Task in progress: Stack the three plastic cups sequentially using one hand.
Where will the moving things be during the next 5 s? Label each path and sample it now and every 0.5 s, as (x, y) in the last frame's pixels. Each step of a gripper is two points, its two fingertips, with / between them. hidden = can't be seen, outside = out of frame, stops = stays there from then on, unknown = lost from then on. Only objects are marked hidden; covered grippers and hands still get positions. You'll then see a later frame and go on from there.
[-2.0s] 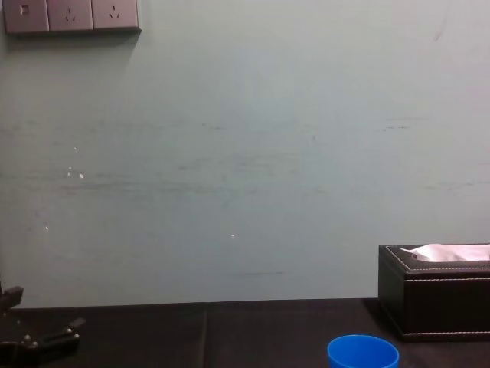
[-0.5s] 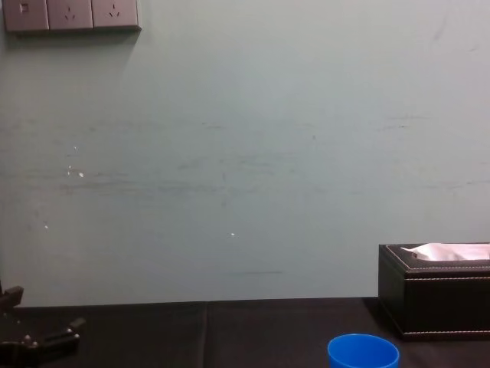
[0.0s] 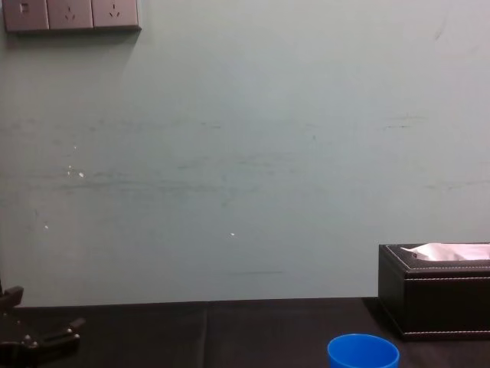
purple plastic cup: hidden hidden (488, 366) (462, 331) (419, 272) (391, 269) (375, 274) (371, 287) (369, 302) (366, 312) (363, 326)
right gripper: outside outside outside outside (382, 268)/(422, 252) (357, 264)/(393, 249) (342, 269)/(376, 254) (338, 283)/(372, 267) (336, 297)/(371, 280) (334, 307)/(368, 289) (331, 324)/(365, 304)

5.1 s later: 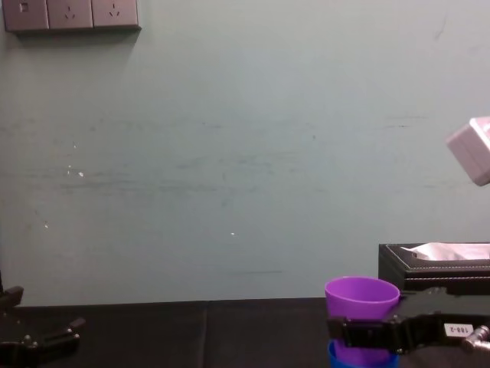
purple plastic cup: (362, 330) (361, 339) (364, 366) stops
right gripper: (330, 327)/(364, 307) (329, 337)/(364, 317) (325, 338)/(373, 308) (350, 291)/(399, 268) outside outside outside outside outside outside outside

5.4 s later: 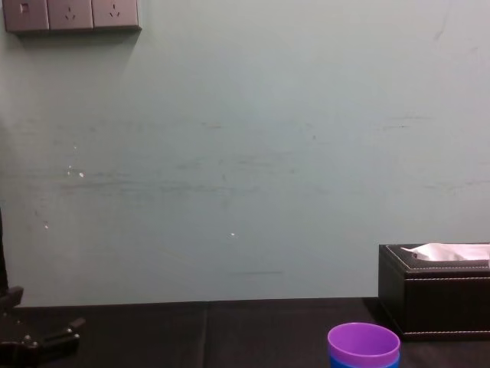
yellow-green plastic cup: hidden hidden hidden hidden (338, 327) (351, 248) (370, 262) (372, 283) (369, 296) (367, 308) (366, 333)
right gripper: outside outside outside outside (298, 340)/(337, 317) (315, 252)/(351, 236) (336, 265)/(371, 249) (339, 287)/(373, 270) (336, 301)/(371, 283) (334, 313)/(369, 294) (333, 321)/(370, 301)

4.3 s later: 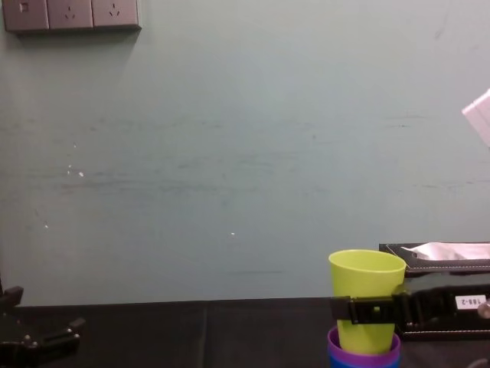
yellow-green plastic cup: (367, 303) (367, 315) (364, 359) stops
right gripper: (334, 308)/(368, 290) (335, 320)/(369, 301) (331, 322)/(372, 300) (333, 300)/(377, 281) (405, 285)/(461, 269) (425, 300)/(482, 283) (432, 321)/(487, 302) (436, 334)/(488, 314) stops

